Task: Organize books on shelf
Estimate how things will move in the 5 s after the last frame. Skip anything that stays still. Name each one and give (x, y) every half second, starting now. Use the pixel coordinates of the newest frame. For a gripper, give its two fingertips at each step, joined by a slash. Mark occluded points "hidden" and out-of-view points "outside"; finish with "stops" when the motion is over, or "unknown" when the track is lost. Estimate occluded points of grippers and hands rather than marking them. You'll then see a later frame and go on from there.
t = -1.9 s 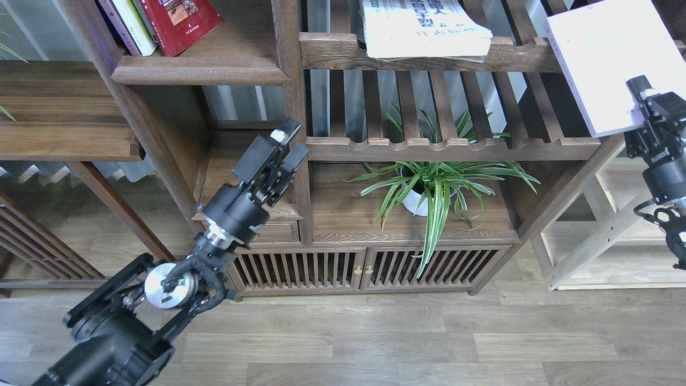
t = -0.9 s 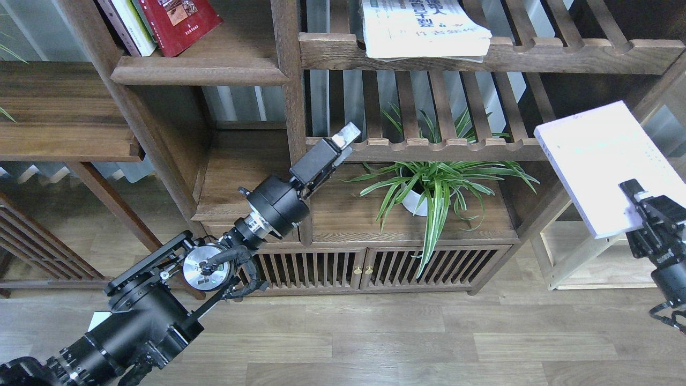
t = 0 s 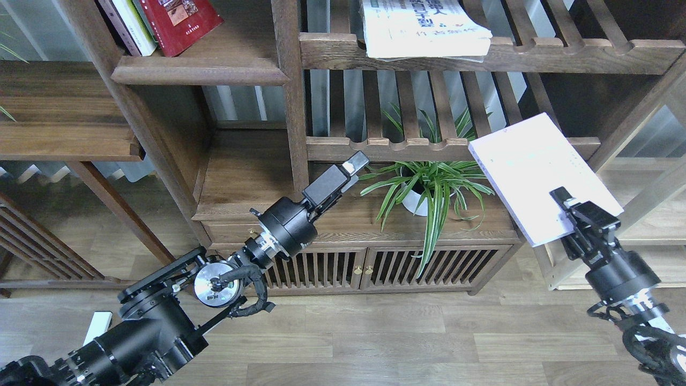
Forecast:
pale lilac book: (544, 179) (497, 171) (450, 163) (408, 159) (380, 165) (372, 164) (368, 165) (365, 166) stops
robot's left gripper: (350, 149)/(386, 191) (349, 149)/(384, 191) (348, 150)/(384, 191) (347, 149)/(382, 190) (349, 148)/(384, 189) (354, 153)/(385, 192) (353, 153)/(381, 189) (358, 155)/(381, 184) (368, 164)/(374, 170) (368, 167)/(369, 168) (368, 165)/(368, 166)
robot's right gripper: (543, 194)/(541, 195) (479, 180)/(477, 181) (448, 172)/(446, 174) (419, 173)/(417, 175) (393, 179)/(391, 181) (386, 179)/(383, 181) (385, 178)/(382, 180) (378, 181)/(376, 183) (376, 181)/(373, 184) (374, 179)/(366, 185) (374, 174)/(352, 194)

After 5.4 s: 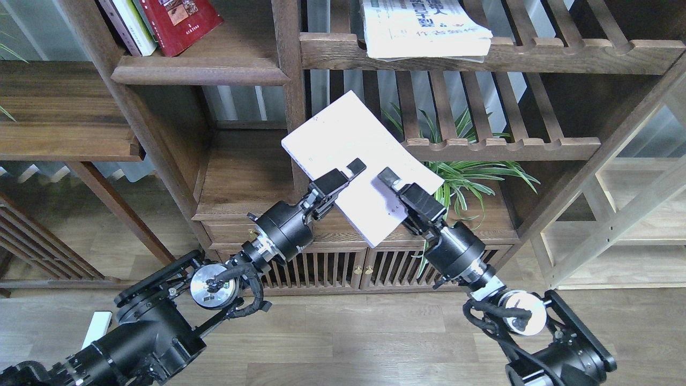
pale lilac book: (361, 168) (360, 167) (321, 172) (256, 171) (199, 137) (159, 84) (140, 50) (134, 29) (138, 12) (161, 6) (185, 5)
robot's left gripper: (372, 173)/(372, 173) (376, 171)/(376, 171) (328, 180)/(328, 180) (267, 183)/(267, 183) (216, 150)/(216, 150) (169, 85)/(169, 85) (169, 53)/(169, 54) (149, 31)/(150, 33) outside outside outside
robot's right gripper: (397, 164)/(369, 187) (429, 150)/(397, 173) (453, 133)/(417, 155) (476, 138)/(440, 161) (490, 141)/(456, 166) (480, 144)/(448, 170) (483, 140)/(449, 167) (484, 140)/(449, 168) (482, 141)/(447, 168) stops

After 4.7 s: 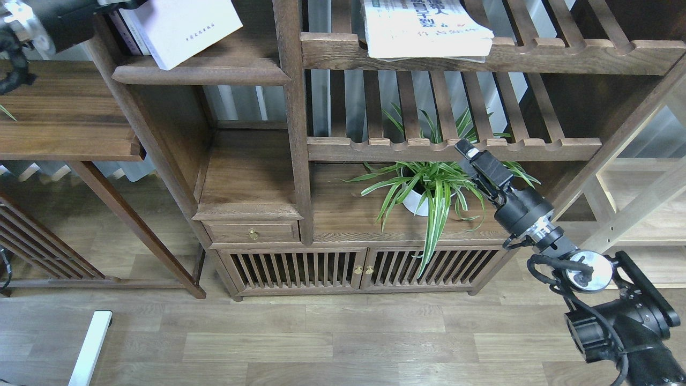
pale lilac book: (175, 5) (193, 4) (197, 4) (209, 2) (199, 0) (194, 1) (196, 3) stops
robot's right gripper: (478, 139)/(444, 166) (478, 139)/(443, 167) (475, 139)/(439, 166) (476, 136)/(441, 164) (473, 137)/(437, 164) (471, 134)/(435, 161) (472, 134)/(436, 160) (472, 134)/(436, 160) (470, 134)/(434, 162) (468, 135)/(433, 162) (461, 132)/(426, 160)

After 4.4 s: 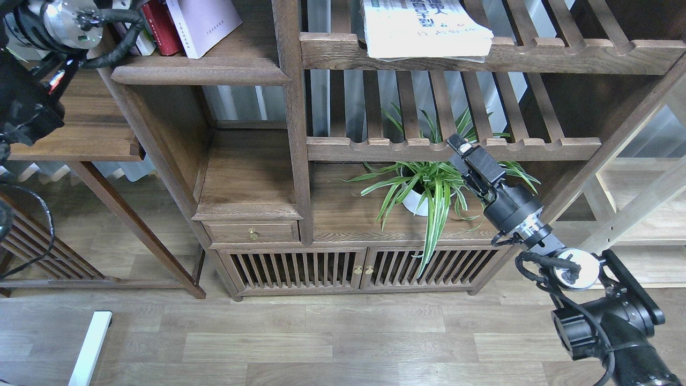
robot's left gripper: outside outside outside outside outside outside (161, 39)/(193, 84) (181, 84)/(226, 120) (200, 151)/(240, 183) (205, 154)/(245, 188) (204, 159)/(244, 192)
robot's right gripper: (469, 135)/(433, 162) (461, 131)/(426, 160) (463, 134)/(428, 162) (463, 135)/(428, 163) (477, 135)/(442, 163) (491, 133)/(455, 164) (494, 86)/(450, 114) (496, 64)/(452, 86) (472, 35)/(429, 58) (452, 49)/(412, 73) (444, 30)/(403, 54)

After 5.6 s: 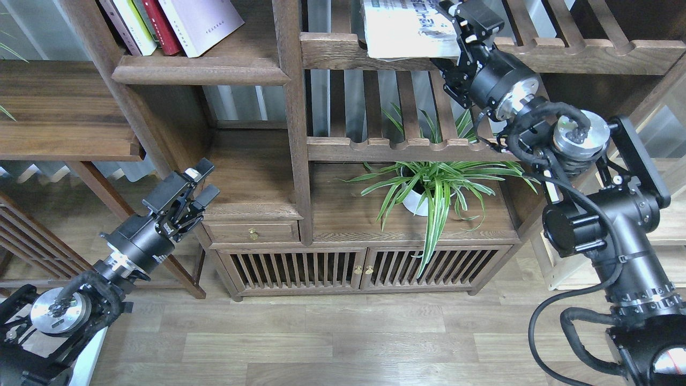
white book with blue Chinese title: (421, 19) (421, 19) (419, 18) (419, 18) (413, 16) (411, 15) (427, 11) (453, 9) (480, 15) (494, 34) (469, 49)
robot's left gripper: (204, 161)/(243, 195) (203, 164)/(242, 197) (201, 163)/(240, 196) (203, 164)/(242, 197) (204, 164)/(243, 197) (204, 163)/(243, 197) (213, 155)/(253, 189) (251, 116)/(293, 150) (308, 67)/(350, 106) (327, 58)/(369, 101) (323, 16)/(371, 59)
robot's right gripper: (457, 34)/(414, 53) (460, 37)/(418, 55) (456, 33)/(419, 48) (451, 33)/(423, 45) (440, 32)/(425, 38) (441, 23)/(437, 25) (458, 16)/(456, 18) (493, 16)/(490, 17) (500, 29)/(497, 30) (516, 59)/(513, 60) (494, 80)/(491, 81)

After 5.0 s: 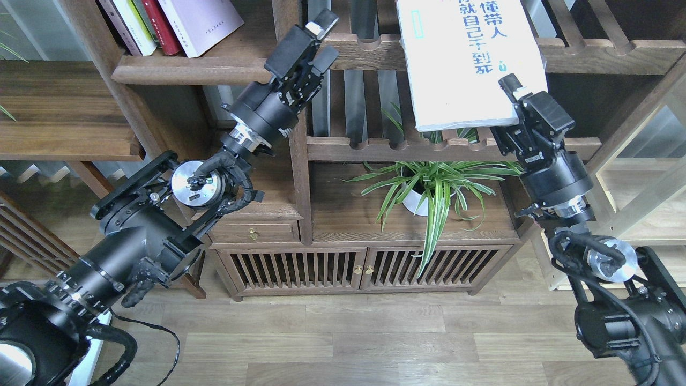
white book with blue Chinese title: (468, 49) (462, 48) (433, 46) (408, 54) (405, 48) (400, 46) (399, 45) (400, 44) (402, 47) (412, 58) (443, 66)
robot's left gripper: (325, 17)/(372, 59) (350, 39)/(392, 84) (361, 23)/(401, 71) (366, 23)/(398, 58) (375, 33)/(399, 60) (373, 32)/(399, 62) (385, 32)/(393, 42) (393, 35)/(393, 35) (388, 37)/(388, 37) (396, 56)/(396, 56) (427, 64)/(427, 64)
robot's right gripper: (494, 80)/(491, 81) (489, 79)/(486, 80) (459, 60)/(457, 61) (435, 72)/(433, 73) (433, 65)/(431, 66) (428, 59)/(426, 61) (423, 56)/(421, 58) (426, 52)/(420, 57) (462, 38)/(426, 61) (517, 38)/(474, 62) (554, 46)/(508, 68)

